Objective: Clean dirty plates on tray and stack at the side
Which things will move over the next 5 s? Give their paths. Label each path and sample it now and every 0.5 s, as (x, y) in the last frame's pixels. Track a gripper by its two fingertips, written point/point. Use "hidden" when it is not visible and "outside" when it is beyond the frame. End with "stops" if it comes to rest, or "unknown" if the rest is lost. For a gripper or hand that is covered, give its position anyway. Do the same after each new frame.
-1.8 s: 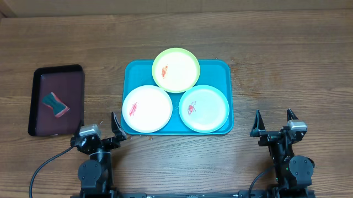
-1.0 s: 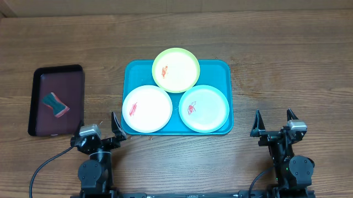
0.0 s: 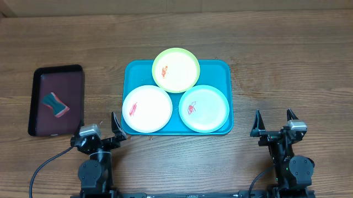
robot's left gripper: (84, 121)/(112, 113) (84, 121)/(112, 113) (84, 121)/(112, 113) (83, 119)/(112, 112) (81, 107)/(114, 106) (76, 71)/(112, 70) (27, 67)/(57, 50) (28, 101)/(47, 82) (51, 117)/(68, 100) (54, 119)/(70, 104) (62, 111)/(62, 111)

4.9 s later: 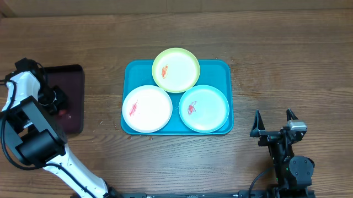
green and pink sponge: (56, 105) (56, 105) (56, 105) (57, 105) (55, 104) (50, 97) (56, 92) (45, 80) (44, 73) (79, 77) (137, 94)
robot's left gripper: (61, 111)/(63, 110) (47, 113)/(68, 97) (49, 104)/(61, 95) (44, 112)/(65, 96) (59, 108)/(59, 108) (43, 92)/(43, 92) (60, 96)/(60, 96) (41, 75)/(41, 75) (59, 94)/(59, 94) (81, 67)/(81, 67) (145, 97)/(145, 97)

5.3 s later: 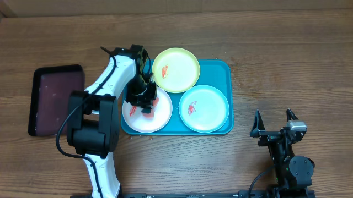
robot's left gripper: (147, 109)/(153, 108) (125, 80)/(148, 75) (103, 63)/(129, 54) (107, 63)/(133, 53) (107, 63)/(133, 53) (107, 63)/(133, 53) (107, 63)/(133, 53) (109, 62)/(132, 54) (112, 64)/(137, 56) (113, 66)/(136, 59) (133, 93)/(149, 90)
robot's right gripper: (257, 111)/(287, 109) (257, 111)/(287, 109) (249, 121)/(279, 104) (272, 116)/(314, 97) (241, 65)/(268, 41) (198, 61)/(222, 59) (173, 86)/(187, 87) (171, 96)/(180, 97) (168, 103)/(177, 103) (168, 105)/(176, 104) (171, 105)/(173, 105)

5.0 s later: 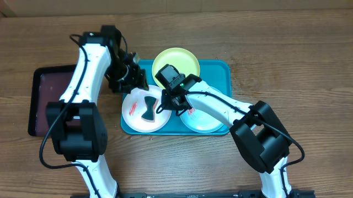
green and pink sponge: (150, 109) (150, 109) (150, 109) (150, 109) (150, 109) (146, 109) (134, 94) (143, 88) (147, 97) (126, 104) (145, 110)
robot's left gripper: (133, 93)/(149, 90) (140, 101)/(155, 99) (140, 103)/(155, 101) (147, 108)/(159, 108) (149, 110)/(155, 109) (143, 110)/(144, 110) (126, 103)/(126, 103) (146, 86)/(147, 86) (144, 98)/(144, 98) (121, 103)/(122, 103) (144, 111)/(144, 111)

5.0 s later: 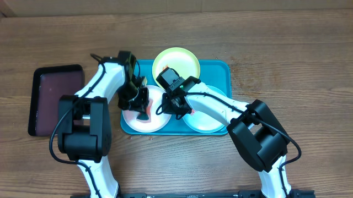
green and pink sponge: (145, 110) (125, 97) (101, 84) (67, 87) (61, 87) (64, 85) (68, 83) stops
white plate: (147, 109) (146, 109) (143, 98) (137, 74) (132, 74) (151, 64) (156, 67) (150, 69) (161, 58) (222, 44) (256, 52)
robot's left gripper: (144, 111)/(144, 111) (118, 108)/(119, 108) (105, 71)/(105, 70) (60, 85)/(60, 85) (58, 85)/(58, 85) (61, 84)/(61, 84) (67, 80)/(67, 80) stops
robot's right gripper: (172, 110)/(173, 110) (171, 110)/(172, 110) (168, 91)/(168, 91) (154, 58)/(154, 58) (150, 46)/(150, 46) (178, 55)/(178, 55) (200, 56)/(201, 56) (161, 56)/(161, 56) (153, 63)/(153, 63) (257, 47)/(257, 47) (279, 72)/(280, 72)

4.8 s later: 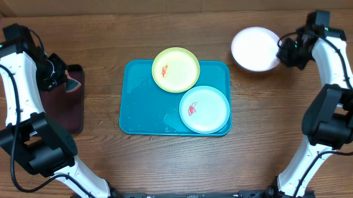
green and pink sponge: (70, 82) (70, 82) (70, 82) (60, 86) (58, 87) (57, 88) (58, 89) (60, 94) (64, 103) (65, 108) (64, 110)
white plate: (256, 49) (256, 56) (256, 63) stops
yellow-green plate: (176, 70) (176, 70) (176, 70) (176, 70) (171, 72) (164, 75) (156, 80) (152, 85) (150, 89) stops
robot's left gripper: (67, 80)/(67, 80) (67, 79)/(67, 79) (66, 79)/(67, 79) (57, 84)/(57, 84) (55, 85)/(55, 84) (54, 86)/(54, 86) (55, 88)/(55, 88) (58, 91)/(58, 90) (57, 101)/(57, 101) (56, 111)/(67, 100) (63, 111)/(65, 109)
robot's right gripper: (279, 60)/(279, 60) (277, 70)/(283, 75) (231, 34)/(244, 36) (193, 62)/(207, 61) (192, 69)/(199, 68) (182, 79)/(184, 79) (173, 76)/(180, 74) (175, 80)/(176, 80) (172, 85)/(172, 85) stops

